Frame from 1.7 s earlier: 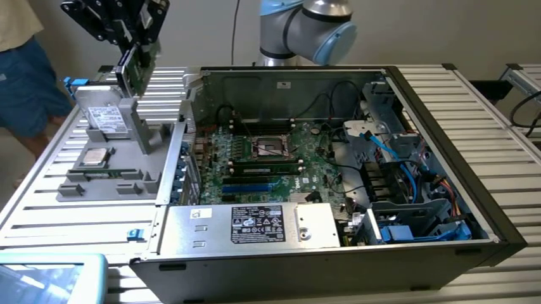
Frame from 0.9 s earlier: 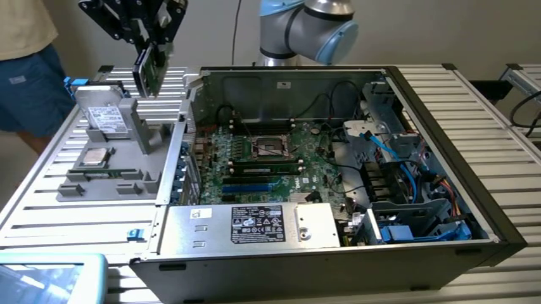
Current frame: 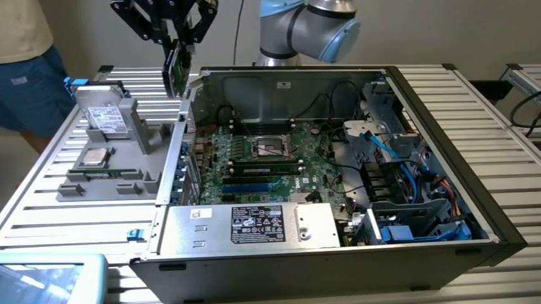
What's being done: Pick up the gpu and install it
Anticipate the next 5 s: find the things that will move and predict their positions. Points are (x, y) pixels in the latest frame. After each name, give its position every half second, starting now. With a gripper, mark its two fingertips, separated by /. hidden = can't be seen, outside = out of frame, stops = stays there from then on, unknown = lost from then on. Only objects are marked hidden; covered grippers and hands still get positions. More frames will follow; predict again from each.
graphics card: (178, 65) (191, 66) (205, 67) (217, 69) (231, 71) (245, 73) (262, 75) (276, 76) (289, 77) (301, 77) (306, 78)
gripper: (184, 63)/(172, 62) (198, 63)/(185, 62) (211, 63)/(199, 62) (224, 65)/(211, 64) (236, 68)/(224, 67) (250, 71)/(237, 70) (265, 73)/(252, 72) (280, 73)/(267, 72) (292, 73)/(280, 73) (303, 74)/(291, 74) (309, 75)/(297, 74)

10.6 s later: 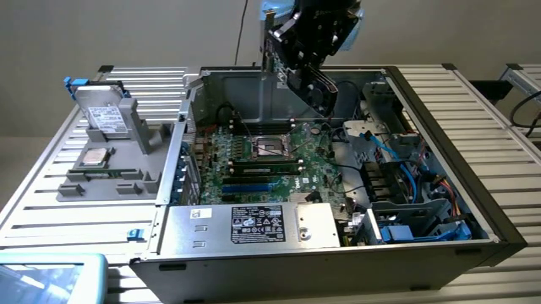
graphics card: (302, 79) (300, 79) (298, 79) (297, 79) (295, 80) (294, 80) (293, 81) (293, 82) (292, 83) stops

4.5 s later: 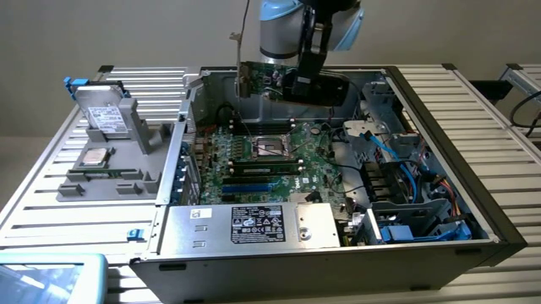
graphics card: (292, 84) (292, 86) (291, 88) (291, 89) (290, 91) (287, 93) (282, 96) (278, 98) (274, 101) (270, 103) (265, 106)
gripper: (300, 84)/(300, 92) (300, 85)/(301, 92) (300, 85)/(301, 93) (302, 86)/(303, 94) (300, 90)/(301, 97) (293, 94)/(294, 101) (286, 97)/(287, 104) (283, 99)/(284, 106) (280, 101)/(281, 109) (280, 102)/(281, 109) (273, 104)/(274, 111)

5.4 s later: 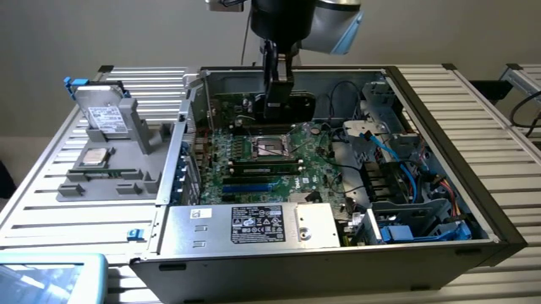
graphics card: (260, 109) (258, 113) (256, 116) (253, 119) (251, 123) (250, 128) (249, 133) (248, 139) (247, 144) (246, 150) (246, 155)
gripper: (270, 107)/(272, 115) (269, 111)/(270, 119) (268, 115)/(269, 122) (264, 118)/(265, 126) (260, 121)/(261, 129) (260, 126)/(260, 133) (259, 132)/(260, 140) (258, 139)/(259, 147) (258, 145)/(258, 153) (258, 150)/(258, 158) (258, 154)/(258, 162)

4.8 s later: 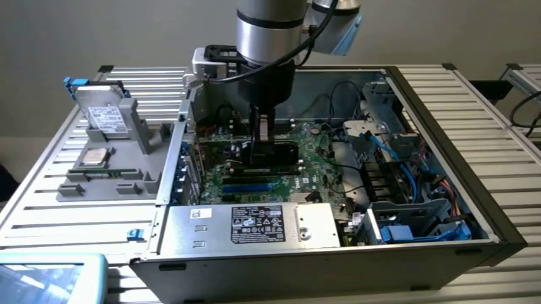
graphics card: (246, 154) (246, 157) (246, 161) (246, 165) (245, 168) (243, 170) stops
gripper: (258, 153)/(258, 161) (258, 156)/(258, 165) (258, 160)/(258, 168) (257, 163)/(258, 171) (257, 166)/(257, 175) (256, 169)/(256, 177) stops

